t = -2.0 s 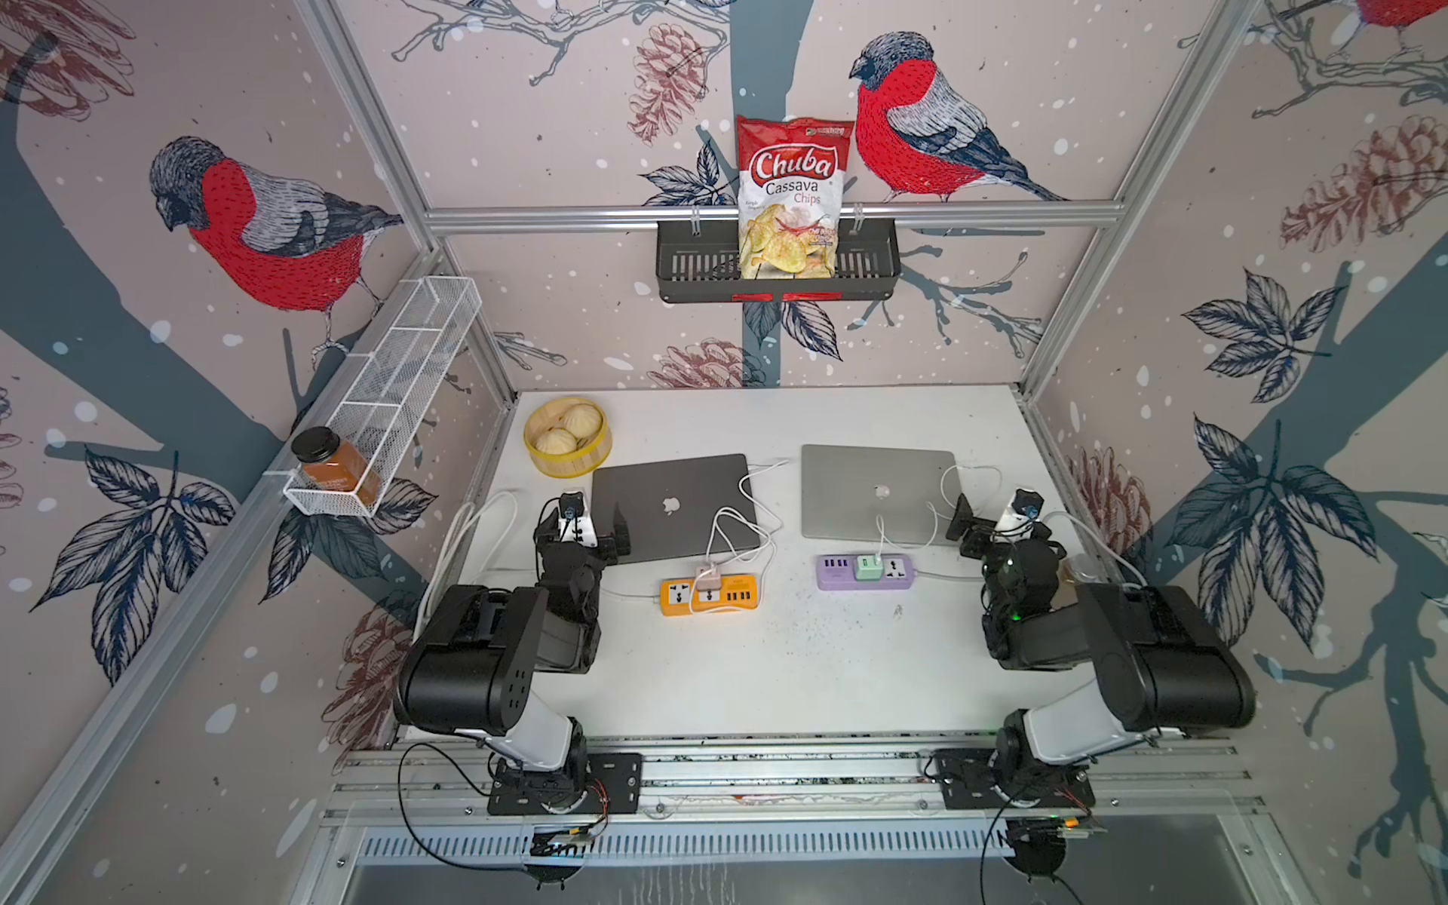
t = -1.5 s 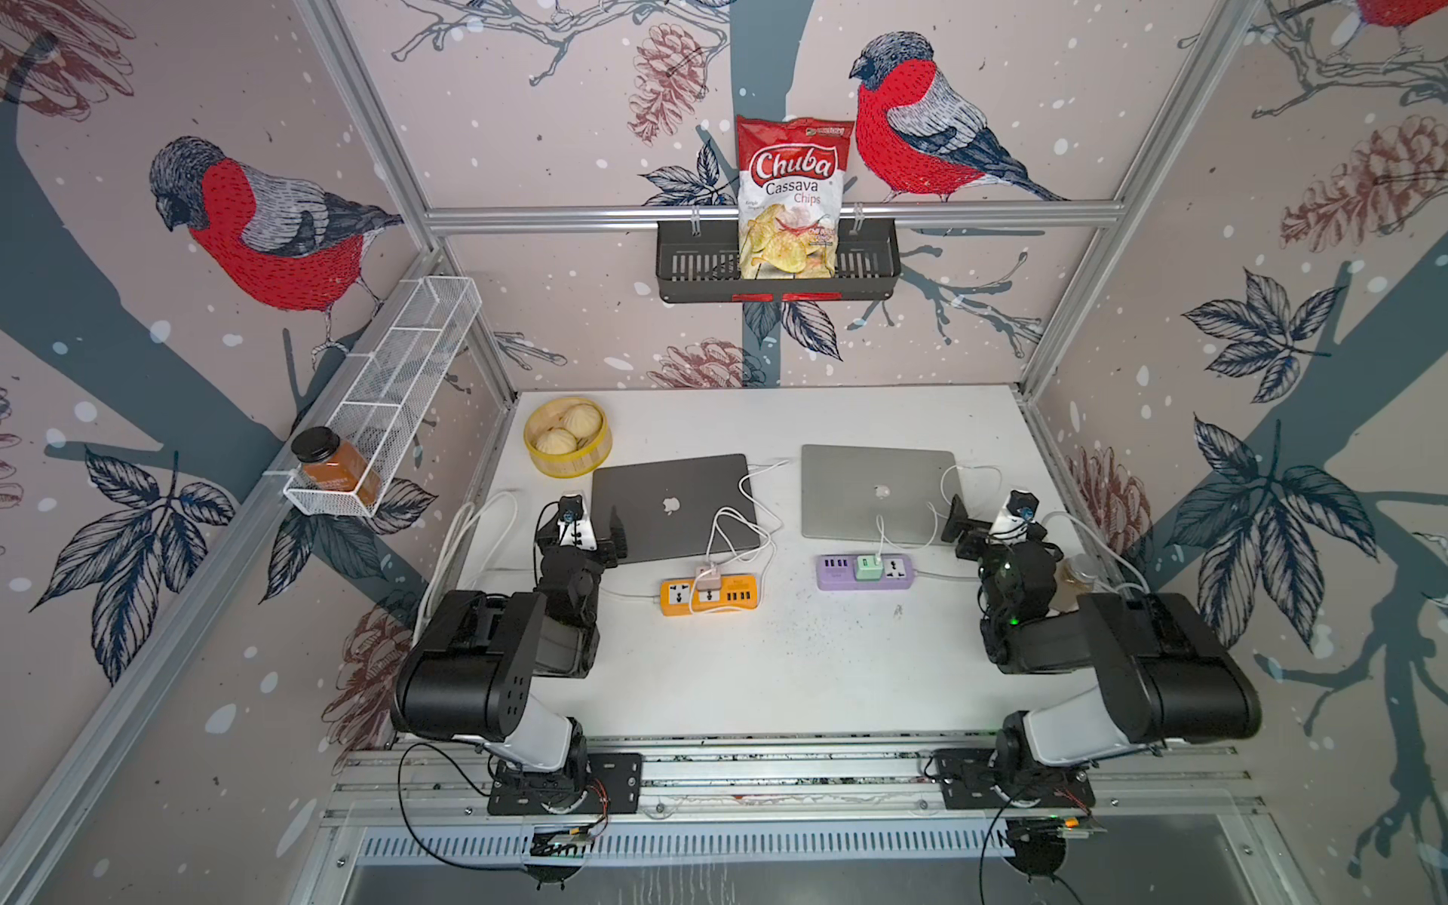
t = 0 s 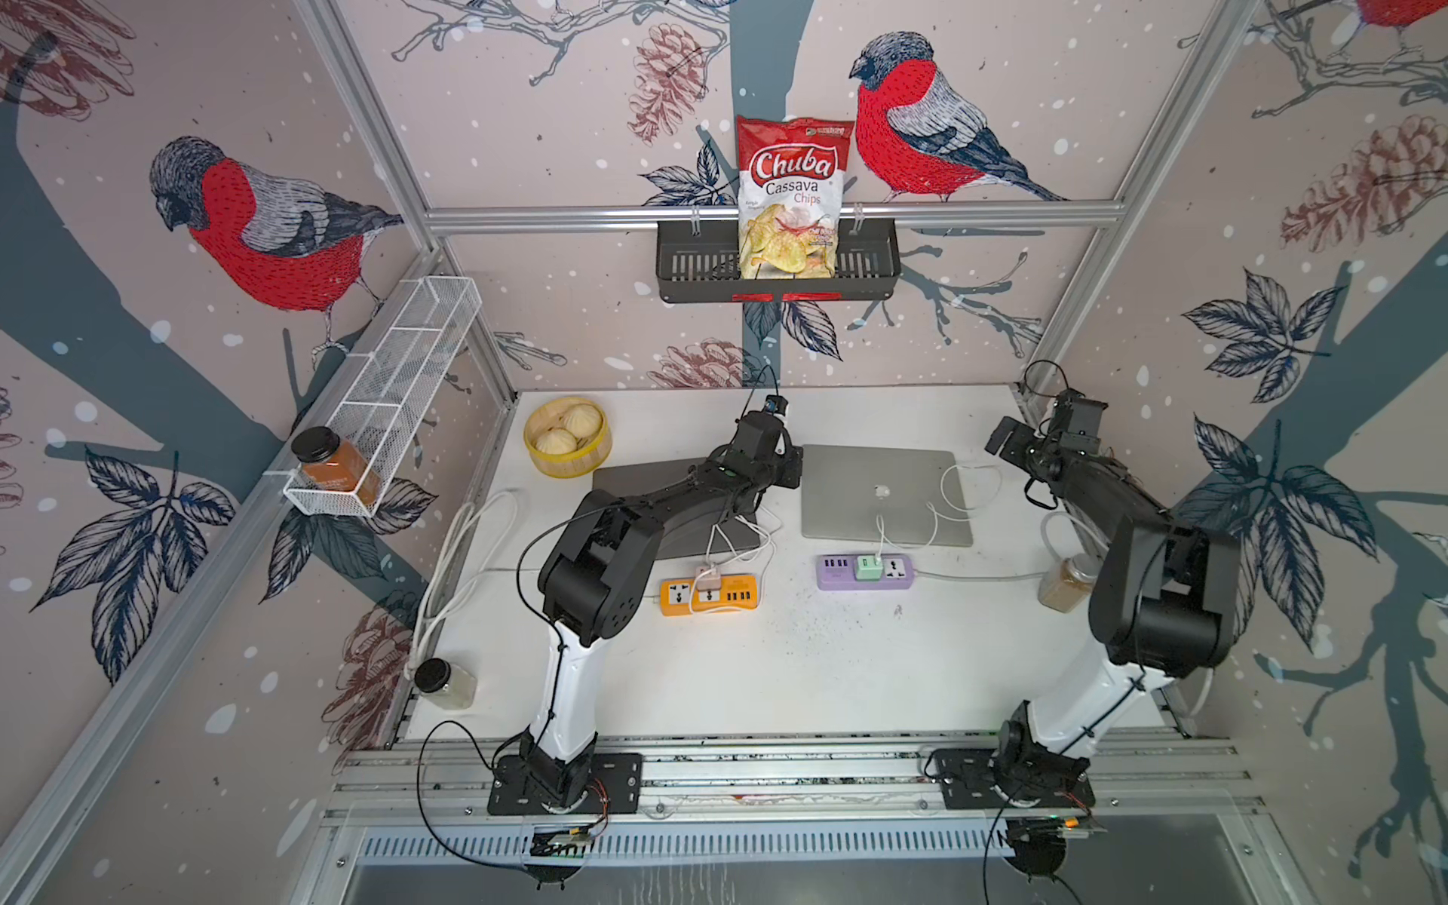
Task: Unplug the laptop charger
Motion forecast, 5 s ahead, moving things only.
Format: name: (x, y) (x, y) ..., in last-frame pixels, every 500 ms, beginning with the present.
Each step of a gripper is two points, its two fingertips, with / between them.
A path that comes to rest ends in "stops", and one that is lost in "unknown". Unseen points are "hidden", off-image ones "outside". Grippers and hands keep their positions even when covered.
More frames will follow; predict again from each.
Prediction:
robot's left gripper: (795, 453)/(796, 453) (810, 478)/(811, 478) (815, 492)/(816, 492) (794, 492)/(813, 497) (791, 487)/(828, 499) stops
robot's right gripper: (994, 435)/(1042, 459) (993, 452)/(1031, 465) (983, 451)/(1024, 451) (977, 451)/(1012, 442) (974, 465)/(998, 456) (964, 471)/(983, 462) (962, 476)/(978, 467) (961, 474)/(971, 468) (962, 474)/(966, 472) (963, 475)/(966, 473) (974, 471)/(977, 469)

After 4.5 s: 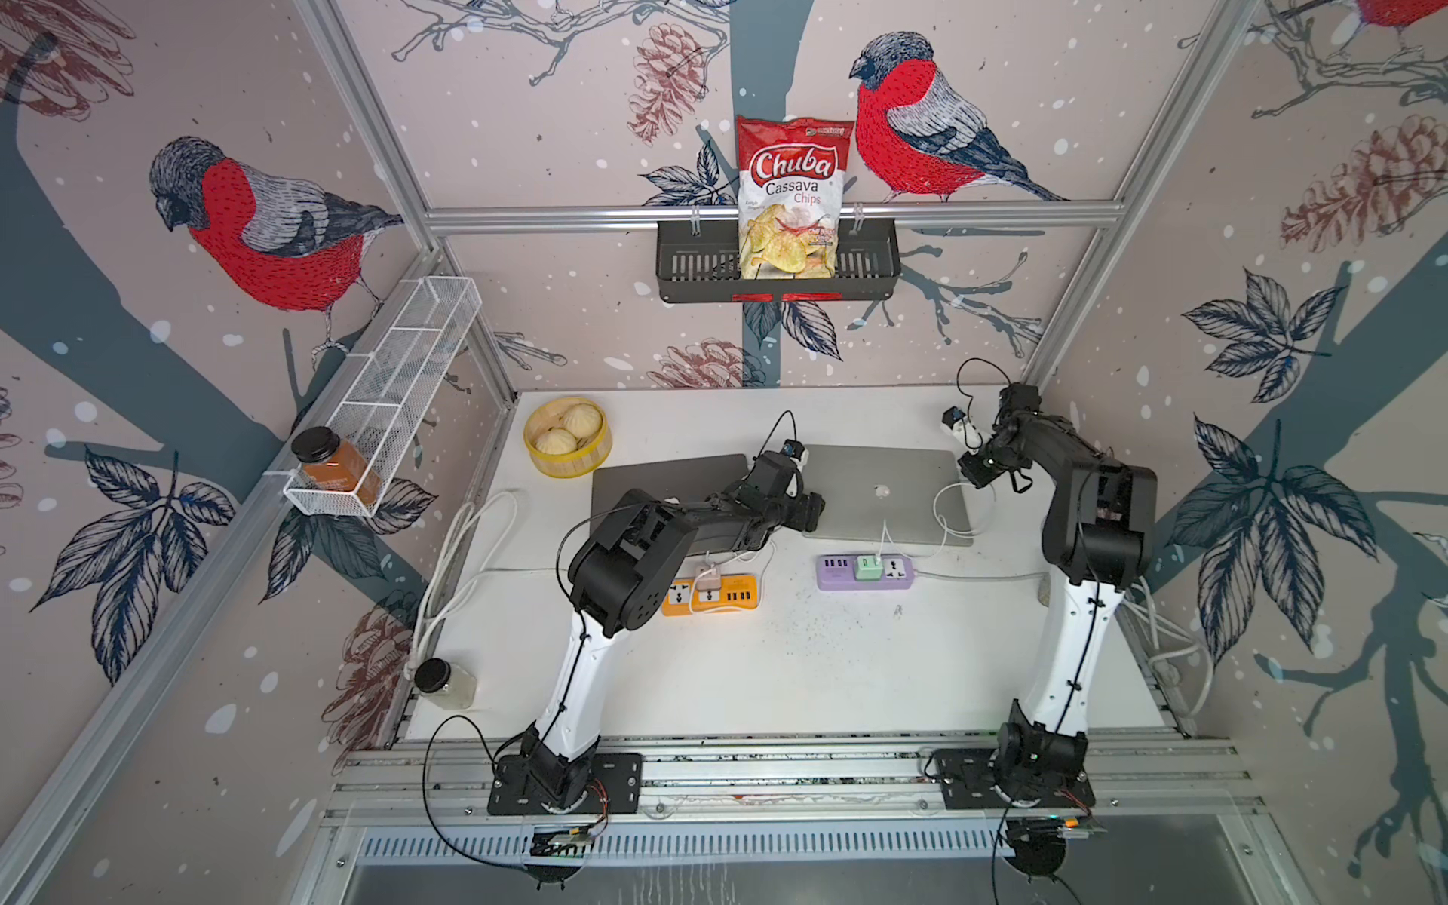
robot's left gripper: (790, 496)/(823, 505) (790, 496)/(823, 505) (788, 500)/(821, 509) (814, 495)/(849, 509) (801, 547)/(832, 560) (819, 549)/(848, 560) (821, 559)/(848, 569) (831, 557)/(853, 565) (842, 558)/(861, 564) stops
robot's right gripper: (963, 475)/(966, 473) (975, 471)/(977, 469) (1001, 473)/(1008, 469) (991, 454)/(1048, 443) (934, 474)/(979, 474) (872, 545)/(902, 546) (877, 549)/(894, 551) (877, 549)/(888, 551) stops

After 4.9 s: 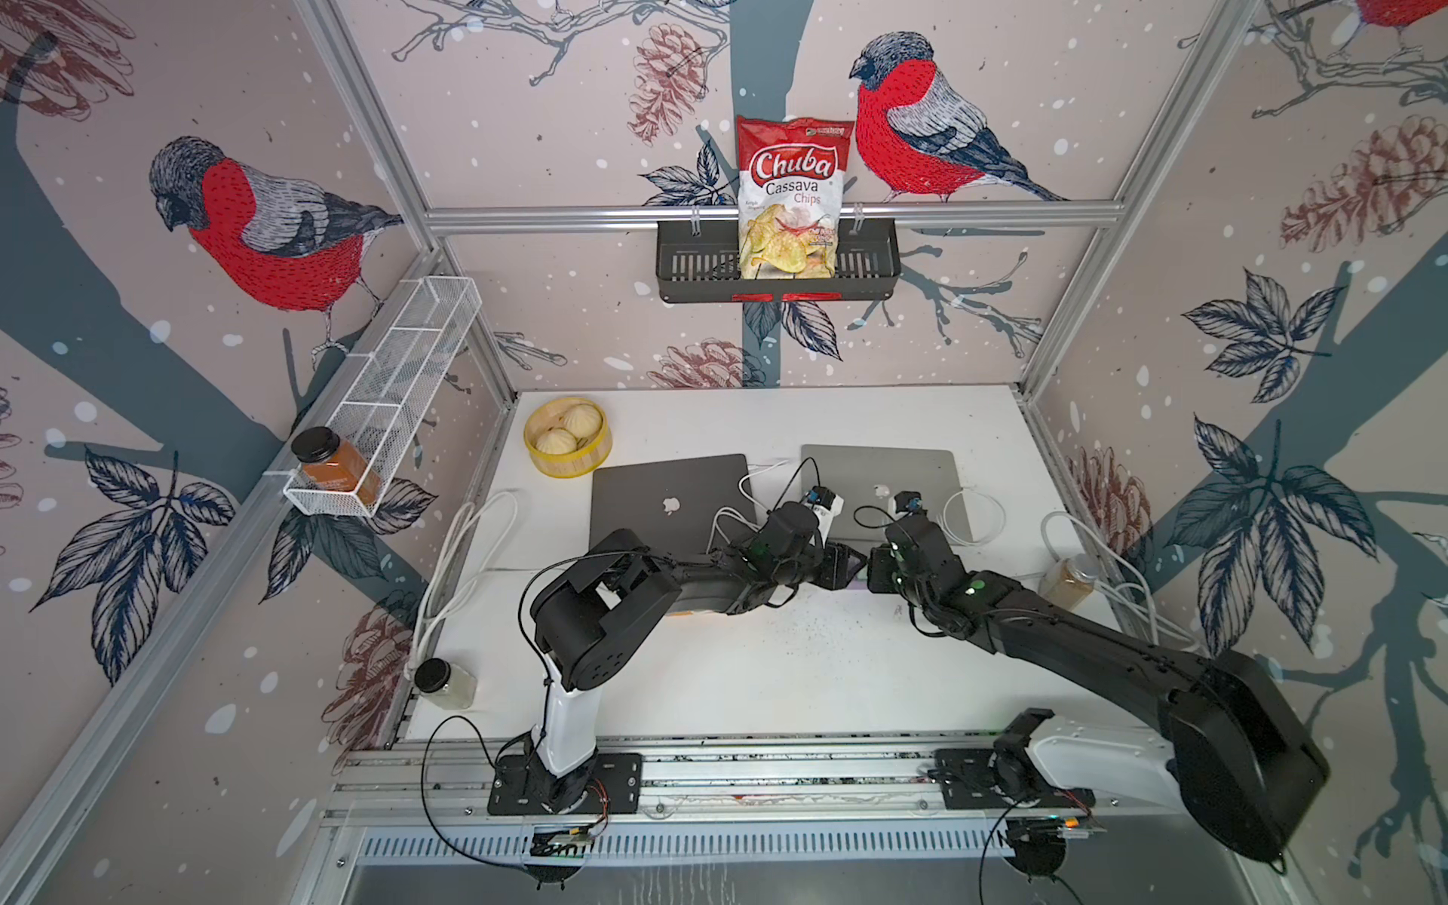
white cable of green charger: (952, 516) (952, 516) (957, 519) (986, 514) (1011, 505) stops
robot's left gripper: (844, 554)/(864, 560) (846, 554)/(866, 560) (846, 553)/(866, 559) (843, 554)/(866, 562) (845, 543)/(871, 555) (832, 545)/(859, 557) (828, 541)/(854, 553) (827, 544)/(853, 555) (819, 555)/(842, 562) stops
robot's right gripper: (875, 553)/(879, 553) (876, 554)/(880, 554) (876, 543)/(880, 543) (957, 475)/(962, 476) (1019, 444)/(1023, 445) (1010, 487)/(1014, 490) (988, 486)/(1018, 502) (948, 486)/(984, 498) (879, 547)/(916, 548) (852, 559)/(892, 558) (852, 562)/(885, 561)

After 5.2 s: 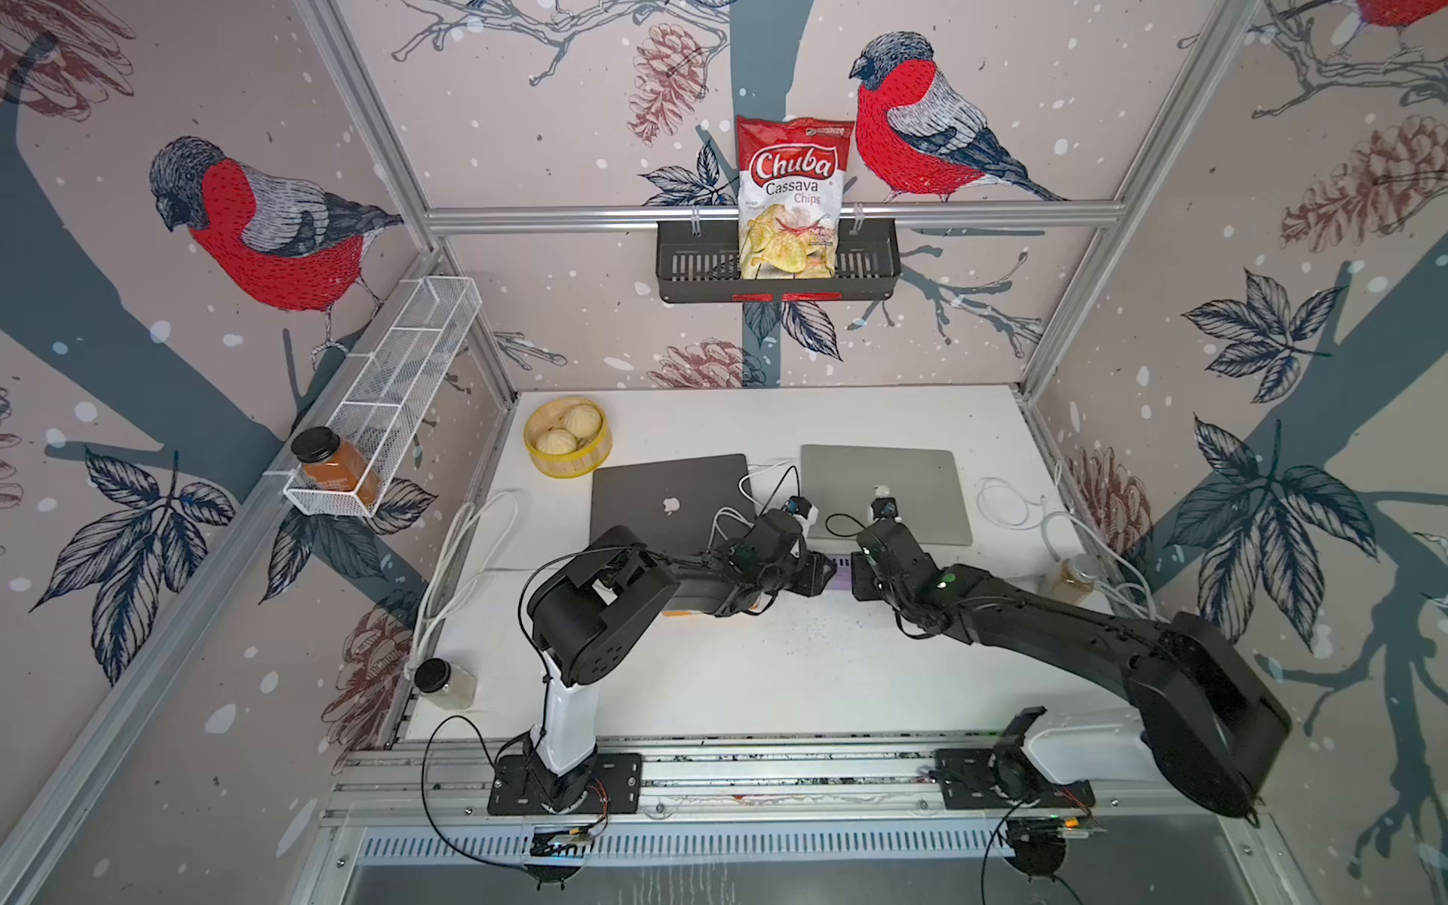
robot's left gripper: (813, 564)/(834, 569) (814, 564)/(834, 569) (815, 563)/(835, 569) (816, 564)/(836, 568) (819, 556)/(840, 563) (827, 538)/(849, 547) (825, 528)/(848, 540) (819, 531)/(842, 542) (783, 498)/(811, 510) (675, 507)/(706, 507) (645, 509)/(666, 501)
robot's right gripper: (853, 563)/(881, 561) (857, 563)/(881, 562) (857, 552)/(881, 552) (927, 524)/(953, 527) (977, 530)/(1002, 535) (993, 530)/(1016, 537) (993, 531)/(1018, 538) (992, 513)/(1025, 521) (894, 471)/(929, 470) (814, 474)/(847, 471) (775, 412)/(801, 400)

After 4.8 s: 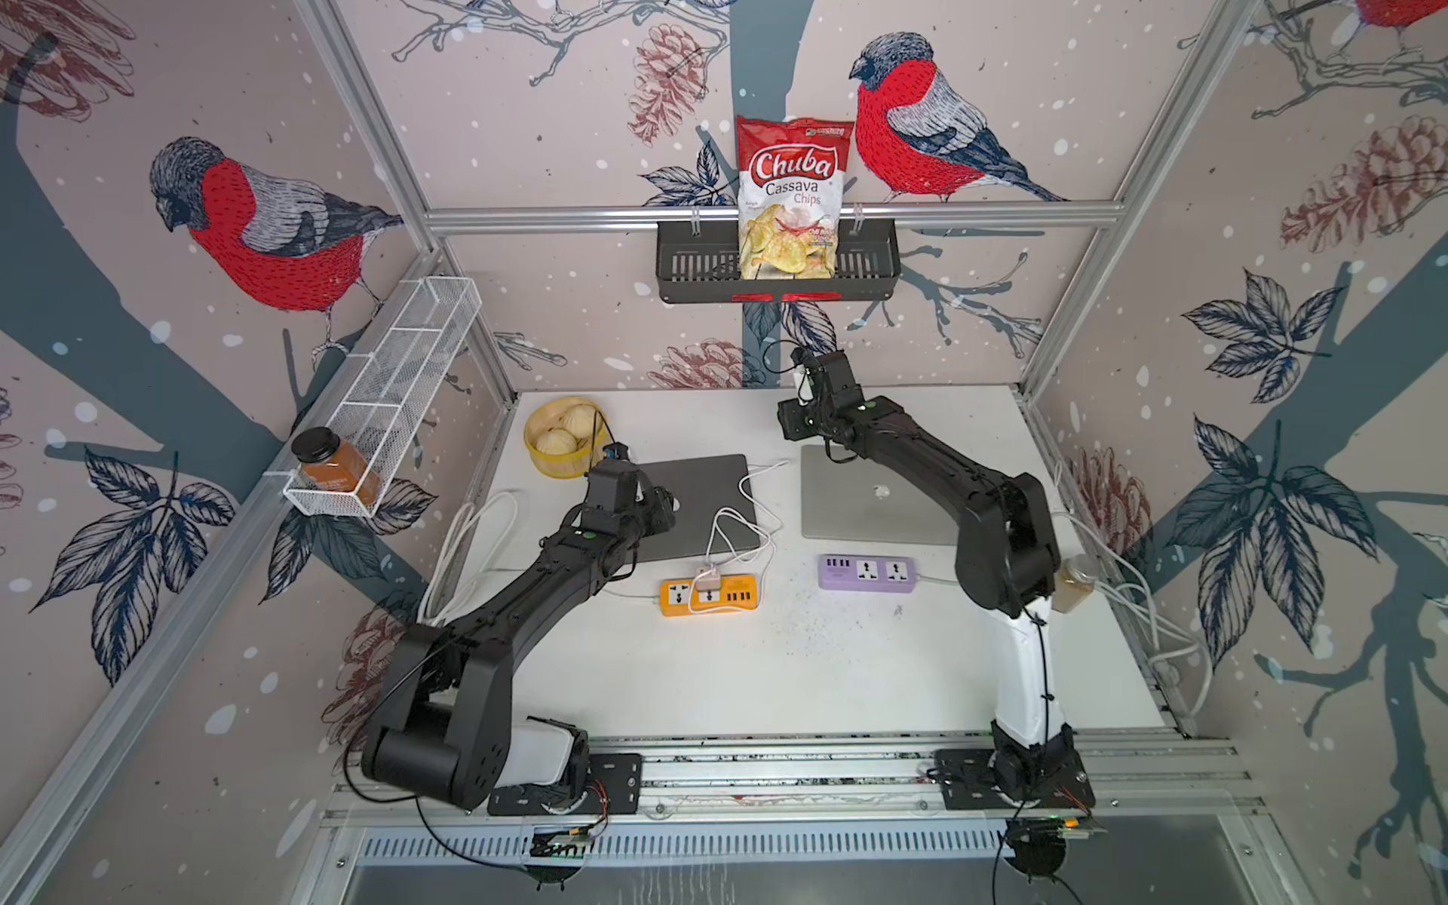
robot's left gripper: (646, 504)/(671, 498) (650, 511)/(668, 503) (651, 522)/(668, 514) (652, 525)/(669, 517) (652, 528)/(669, 520) (652, 534)/(669, 526) (651, 534)/(667, 526) (644, 528)/(654, 521) stops
robot's right gripper: (778, 415)/(807, 408) (780, 461)/(796, 443) (765, 456)/(778, 436) (760, 464)/(766, 446) (750, 484)/(755, 467) (751, 472)/(754, 460) (753, 472)/(754, 467) (757, 470)/(758, 466) (775, 459)/(775, 458) (767, 473)/(775, 442) (750, 474)/(752, 459)

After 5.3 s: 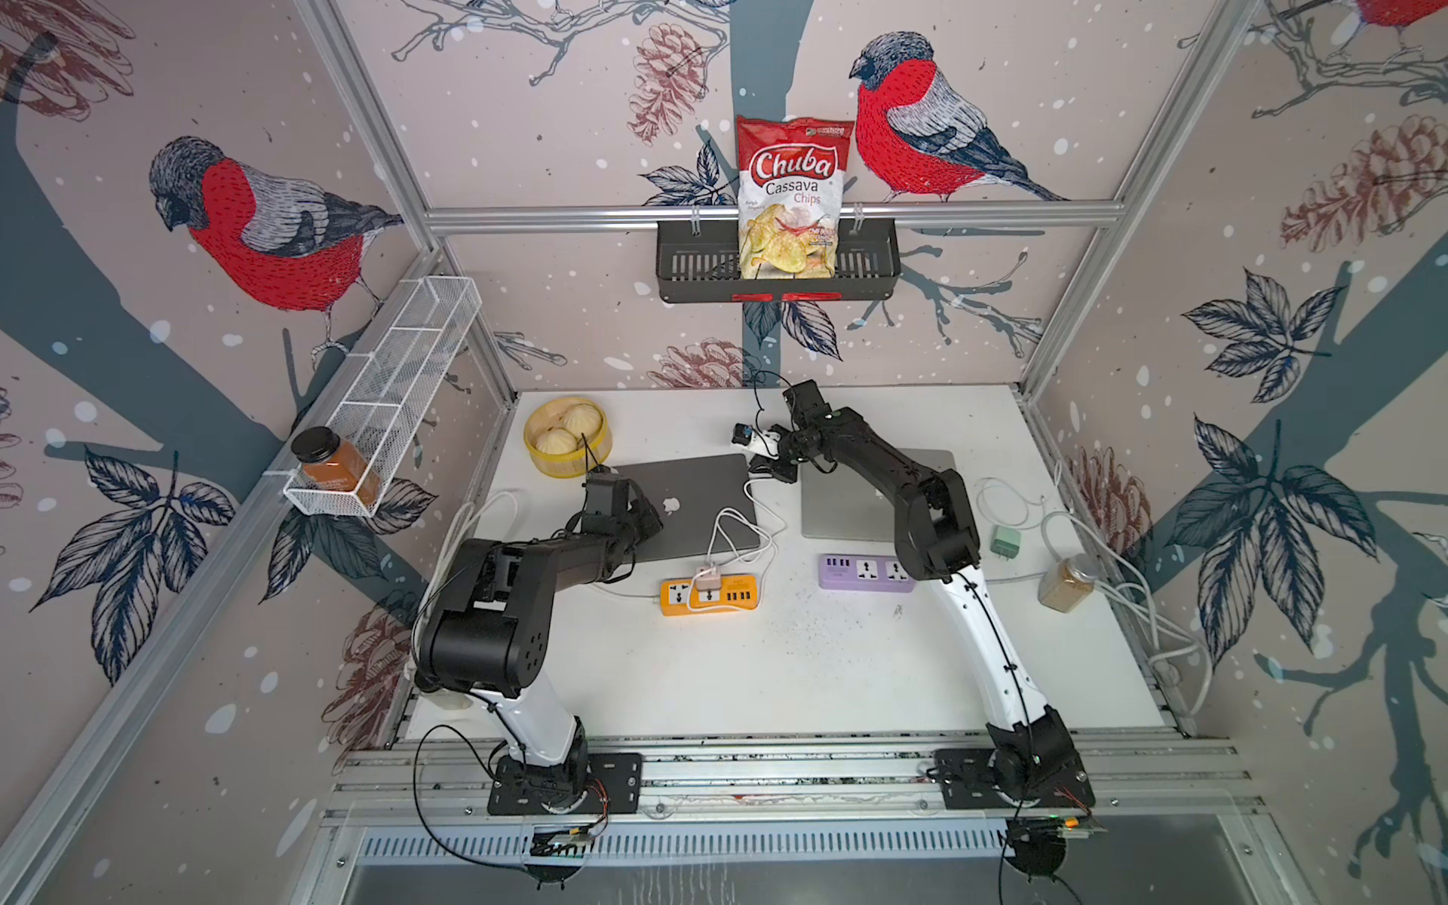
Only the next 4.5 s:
robot's left gripper: (646, 522)/(655, 516) (647, 522)/(656, 517) (650, 522)/(658, 517) (650, 523)/(658, 518) (650, 509)/(666, 501) (646, 551)/(666, 543) (674, 557)/(689, 553) (678, 563)/(693, 559) stops
robot's right gripper: (750, 474)/(750, 470) (752, 473)/(753, 469) (761, 473)/(761, 468) (773, 468)/(774, 464) (780, 463)/(792, 437) (750, 515)/(787, 478) (727, 568)/(759, 549) (712, 579)/(747, 563) (702, 574)/(730, 561) (705, 570)/(721, 563)

